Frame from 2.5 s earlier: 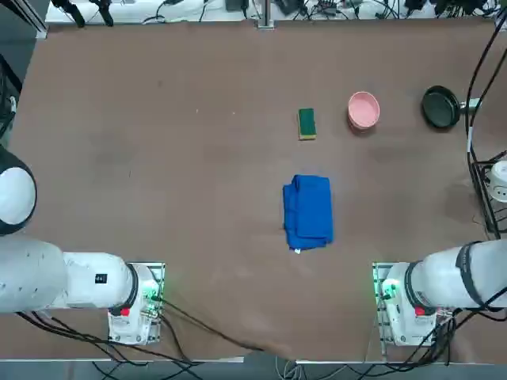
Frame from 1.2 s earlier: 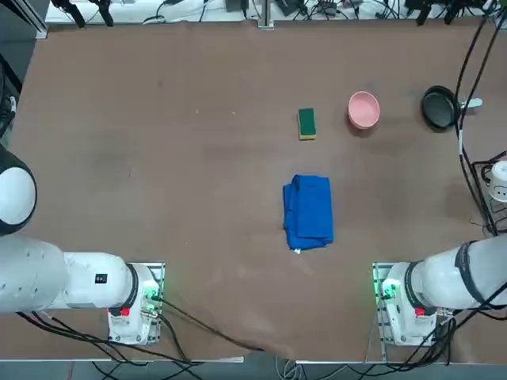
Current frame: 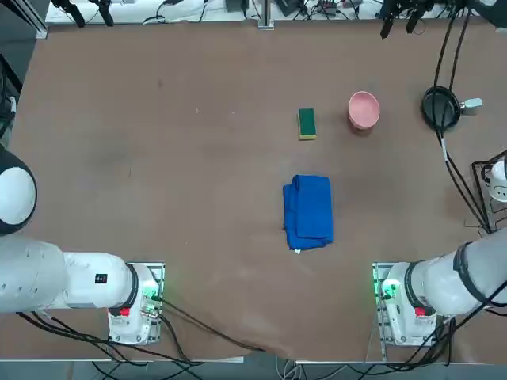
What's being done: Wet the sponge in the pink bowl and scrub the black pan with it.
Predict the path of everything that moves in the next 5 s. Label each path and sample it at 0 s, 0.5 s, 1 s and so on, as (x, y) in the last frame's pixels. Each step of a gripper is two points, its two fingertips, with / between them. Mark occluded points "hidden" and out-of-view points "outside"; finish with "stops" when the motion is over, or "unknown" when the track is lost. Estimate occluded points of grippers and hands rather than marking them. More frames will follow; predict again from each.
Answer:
right gripper: (383, 37)/(409, 32) (359, 48)/(383, 43) (337, 59)/(359, 55) (321, 76)/(342, 71) (309, 95)/(329, 89) (304, 108)/(323, 104) (301, 117)/(320, 114) (298, 125)/(318, 123) (298, 126)/(318, 124) stops

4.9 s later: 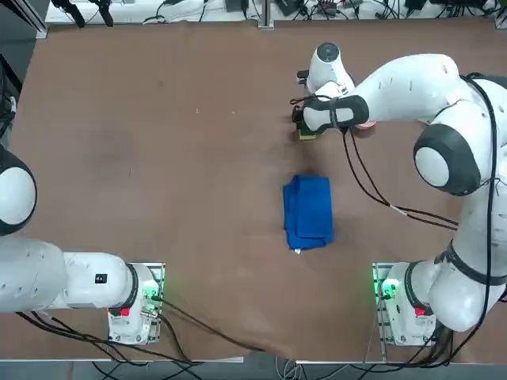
green and yellow sponge: (307, 123) (307, 123) (307, 123) (312, 116) (335, 101) (357, 95) (363, 103) (367, 106) (367, 108) (366, 111) (364, 112)
right gripper: (298, 129)/(318, 127) (299, 130)/(317, 128) (300, 129)/(315, 128) (306, 121)/(318, 120) (329, 105)/(340, 104) (352, 99)/(363, 99) (358, 108)/(369, 108) (363, 111)/(374, 111) (362, 112)/(373, 112) (361, 115)/(372, 115) (359, 116)/(370, 116)

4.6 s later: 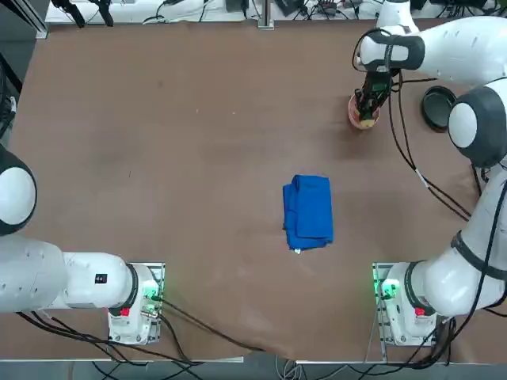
green and yellow sponge: (365, 112) (364, 112) (363, 113) (363, 113) (363, 109) (367, 99) (369, 100) (370, 101) (382, 97) (417, 94) (451, 90)
right gripper: (360, 116)/(372, 116) (359, 116)/(370, 116) (358, 117)/(369, 117) (357, 117)/(368, 117) (358, 113)/(369, 113) (362, 101)/(373, 102) (364, 103)/(375, 104) (365, 104)/(376, 105) (377, 100)/(388, 100) (411, 96)/(422, 97) (445, 92)/(456, 93)

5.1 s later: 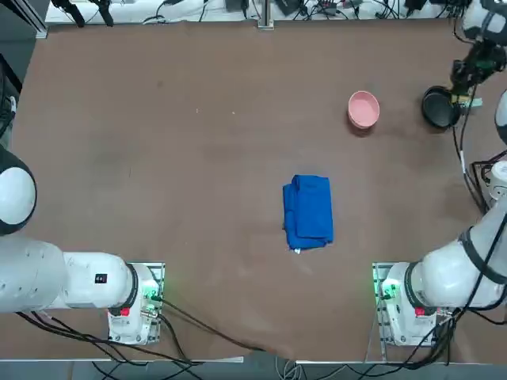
green and yellow sponge: (459, 89) (452, 100) (446, 107) (447, 111) (444, 108) (438, 106) (434, 107) (441, 112) (448, 114) (448, 112) (443, 108)
right gripper: (454, 91)/(464, 93) (447, 101)/(457, 103) (441, 108)/(452, 110) (442, 111)/(452, 113) (439, 108)/(450, 110) (434, 106)/(444, 108) (429, 107)/(440, 109) (436, 112)/(447, 115) (443, 114)/(453, 116) (444, 112)/(454, 114) (439, 108)/(449, 111)

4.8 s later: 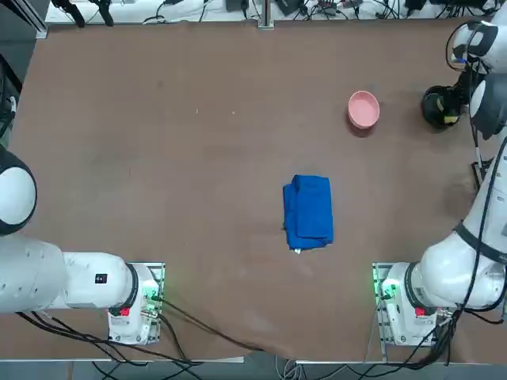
green and yellow sponge: (448, 110) (439, 107) (436, 108) (443, 112) (451, 114) (448, 110) (439, 108) (441, 111) (446, 105) (448, 87) (439, 74)
right gripper: (443, 110)/(453, 112) (434, 107)/(445, 109) (431, 108)/(442, 110) (438, 112)/(448, 115) (446, 114)/(456, 116) (444, 110)/(454, 112) (434, 108)/(444, 110) (436, 111)/(447, 114) (441, 105)/(451, 108) (443, 88)/(453, 91) (433, 75)/(444, 78)

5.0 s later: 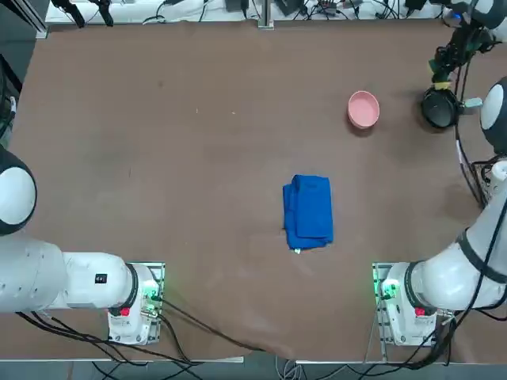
green and yellow sponge: (439, 74) (426, 75) (405, 73) (372, 70) (339, 87) (316, 108) (306, 123) stops
right gripper: (433, 75)/(444, 78) (421, 76)/(432, 78) (400, 74)/(410, 76) (368, 72)/(378, 74) (333, 89)/(344, 90) (310, 111)/(321, 111) (300, 126)/(312, 126) (295, 126)/(313, 125) (292, 112)/(311, 111) (319, 70)/(341, 70) (356, 40)/(380, 41)

